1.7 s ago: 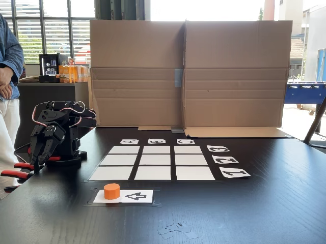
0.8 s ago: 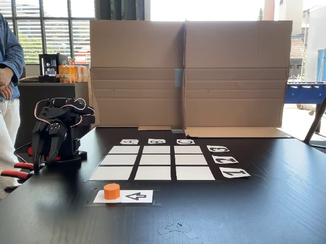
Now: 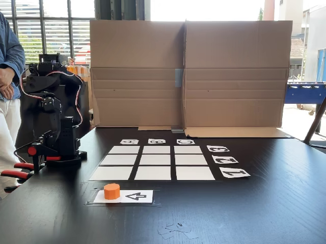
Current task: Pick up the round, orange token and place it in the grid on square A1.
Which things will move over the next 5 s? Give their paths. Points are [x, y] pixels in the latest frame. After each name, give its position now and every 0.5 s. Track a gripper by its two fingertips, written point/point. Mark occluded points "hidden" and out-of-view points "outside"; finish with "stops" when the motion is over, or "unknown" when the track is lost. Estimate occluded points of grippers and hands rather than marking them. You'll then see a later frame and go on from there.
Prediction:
orange token: [112, 191] [112, 191] [112, 191] [112, 191] [112, 191] [112, 191] [112, 191] [109, 192] [107, 190] [107, 180] [106, 148]
black robot gripper: [29, 131]/[56, 135] [46, 146]/[74, 146] [63, 161]/[92, 157] [85, 175]/[114, 169] [96, 185]/[124, 177] [98, 192]/[126, 183] [98, 197]/[126, 188] [98, 199]/[120, 193] [98, 197]/[117, 193] [98, 187]/[117, 183] [97, 154]/[116, 151]

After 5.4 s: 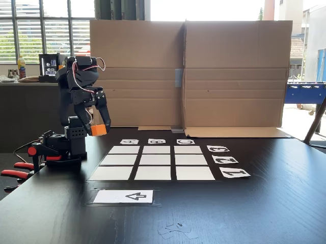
orange token: [99, 130] [102, 141] [105, 152] [107, 160] [109, 163] [110, 167] stops
black robot gripper: [90, 136]/[108, 133] [94, 146]/[111, 143] [98, 157]/[113, 154] [101, 165]/[115, 162] [103, 170]/[116, 165] [104, 174]/[117, 169] [103, 175]/[120, 169] [102, 175]/[124, 166] [100, 166]/[126, 157] [92, 138]/[120, 130] [70, 120]/[98, 114]

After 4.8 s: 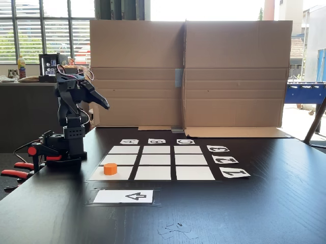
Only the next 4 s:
black robot gripper: [79, 116]/[108, 109] [55, 126]/[83, 122] [31, 135]/[58, 134] [28, 147]/[48, 146] [30, 159]/[42, 158] [31, 166]/[38, 166] stops

